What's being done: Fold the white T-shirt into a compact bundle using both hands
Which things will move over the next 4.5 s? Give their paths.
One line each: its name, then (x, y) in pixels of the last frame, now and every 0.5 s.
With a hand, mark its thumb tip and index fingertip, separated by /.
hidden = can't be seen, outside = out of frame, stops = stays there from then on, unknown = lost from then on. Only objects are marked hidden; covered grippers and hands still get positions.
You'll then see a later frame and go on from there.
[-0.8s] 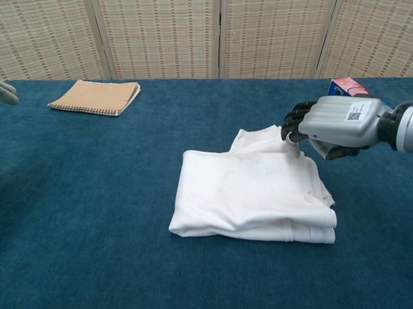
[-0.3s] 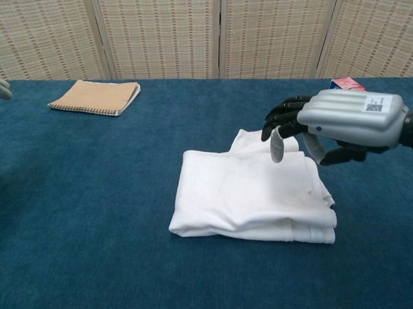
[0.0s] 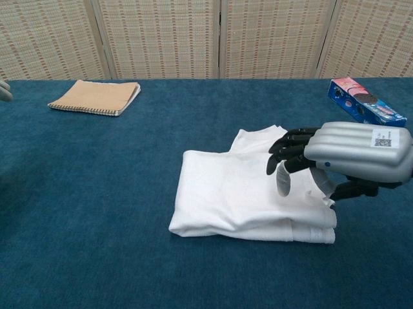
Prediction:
left robot hand: (9, 100)/(12, 98) (11, 104)/(14, 101) (4, 101)/(6, 98) (0, 101)/(1, 98) outside outside outside outside outside outside
right robot hand: (312, 167)/(284, 195) (335, 201)/(310, 224) (326, 169)/(296, 195) (270, 173)/(244, 200) (229, 192)/(211, 217) (207, 200)/(193, 223) (254, 195)/(233, 218) (307, 181)/(279, 192) (403, 138)/(360, 101) outside

